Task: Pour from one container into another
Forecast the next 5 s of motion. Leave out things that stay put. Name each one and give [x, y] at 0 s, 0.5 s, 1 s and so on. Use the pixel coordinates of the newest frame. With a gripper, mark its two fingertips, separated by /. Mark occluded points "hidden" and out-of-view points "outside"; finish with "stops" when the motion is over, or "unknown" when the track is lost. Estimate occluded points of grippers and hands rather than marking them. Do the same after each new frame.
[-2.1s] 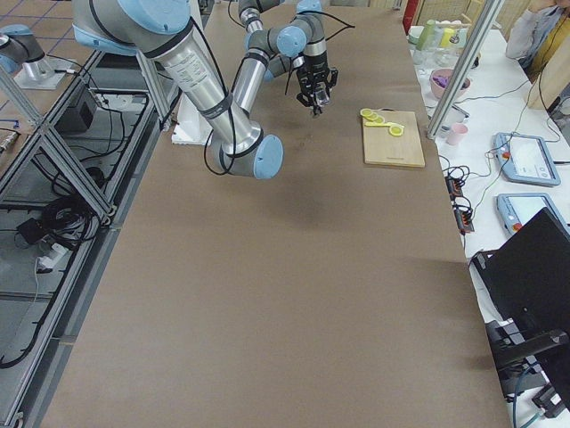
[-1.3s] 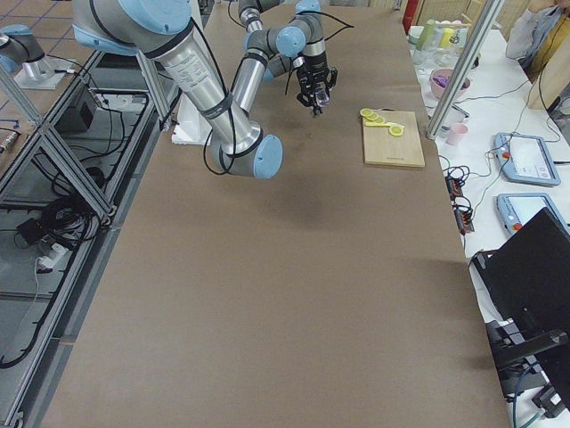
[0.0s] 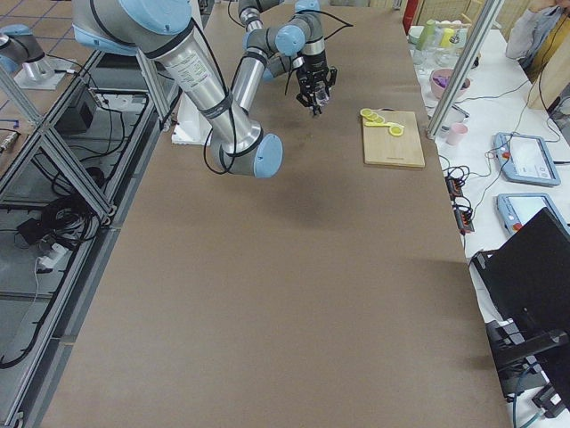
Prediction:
small clear glass cup: [322, 95] [322, 93] [322, 91] [325, 90] [327, 90] [333, 108] [338, 126] [344, 149] [350, 183] hidden hidden
steel jigger: [315, 107] [315, 107] [315, 107] [315, 107] [315, 107] hidden hidden hidden [345, 59] [343, 57] [339, 54]
robot's left gripper: [321, 113]/[317, 115] [321, 113]/[317, 115] [321, 113]/[317, 115] [321, 113]/[317, 115] [321, 114]/[316, 116] [320, 114]/[316, 116] [334, 103]/[330, 105] [351, 86]/[348, 88] [355, 70]/[351, 72] [346, 61]/[343, 64] [347, 58]/[343, 60]
robot's right gripper: [316, 102]/[327, 98] [316, 100]/[327, 96] [316, 98]/[327, 94] [316, 96]/[327, 92] [321, 95]/[333, 91] [325, 105]/[337, 102] [330, 122]/[344, 119] [337, 149]/[351, 147] [344, 182]/[359, 181] [343, 207]/[358, 207] [341, 217]/[355, 218]

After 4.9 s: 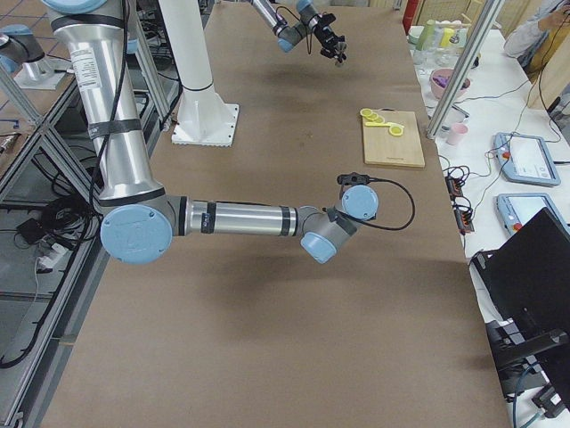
small clear glass cup: hidden hidden hidden [352, 202] [346, 201] [340, 200] [337, 199] hidden hidden hidden hidden
steel jigger: [340, 54] [332, 53] [325, 52] [317, 50] [316, 51] [316, 53] [316, 54] [317, 56] stops
robot's left gripper: [346, 59]/[343, 61] [339, 52]/[336, 55] [325, 53]/[323, 56] [321, 54]/[320, 56] [321, 55]/[320, 57] [322, 56]/[321, 58] stops
robot's right gripper: [341, 217]/[356, 218] [340, 216]/[355, 217] [346, 207]/[361, 209] [346, 197]/[361, 200] [341, 190]/[355, 194] [336, 189]/[349, 194] [331, 197]/[343, 202] [330, 206]/[342, 211] stops

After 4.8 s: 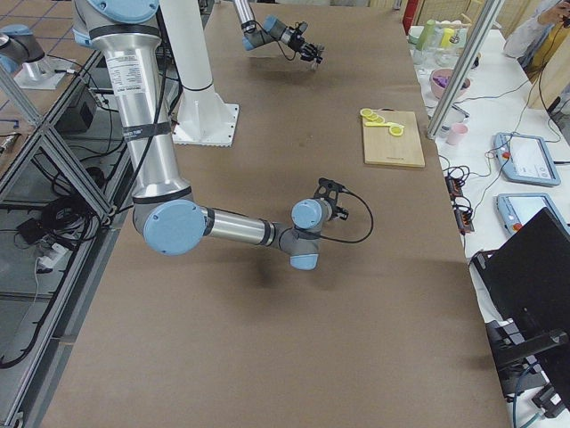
robot's left gripper: [322, 60]/[321, 63] [322, 61]/[321, 63] [323, 60]/[320, 64] [323, 57]/[318, 65] [322, 54]/[316, 63] [319, 48]/[313, 56] [316, 41]/[309, 49] [317, 32]/[309, 40] [327, 20]/[321, 31] [339, 12]/[334, 24] [336, 8]/[334, 20]

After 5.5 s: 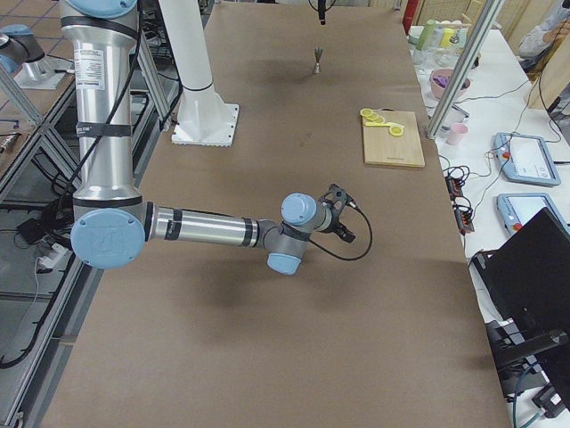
robot's left gripper: [324, 12]/[324, 24] [325, 9]/[322, 18] [321, 6]/[318, 12] outside/[318, 3] outside outside stops
robot's right gripper: [332, 219]/[351, 235] [340, 244]/[354, 267] [333, 259]/[338, 286] [325, 269]/[323, 297] [328, 276]/[324, 305] [334, 274]/[328, 305] stops

